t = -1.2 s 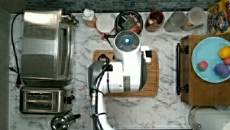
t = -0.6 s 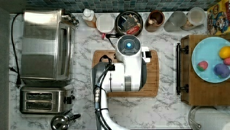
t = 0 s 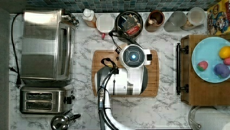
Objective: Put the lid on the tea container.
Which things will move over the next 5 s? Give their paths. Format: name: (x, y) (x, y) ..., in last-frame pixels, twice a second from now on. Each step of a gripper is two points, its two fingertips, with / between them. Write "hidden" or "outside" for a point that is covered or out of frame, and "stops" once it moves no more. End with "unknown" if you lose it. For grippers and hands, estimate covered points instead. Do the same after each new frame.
round wooden lid: (128, 56) (128, 50) (128, 43) (129, 37) (129, 22) hidden hidden hidden hidden hidden hidden
gripper: (130, 60)/(124, 55) (131, 61)/(125, 56) (132, 57)/(126, 51) (133, 41)/(127, 35) (134, 25)/(127, 18) (135, 21)/(128, 15) (134, 25)/(128, 19) (132, 26)/(125, 20) (138, 28)/(126, 17) (137, 26)/(125, 15) (137, 27)/(125, 15)

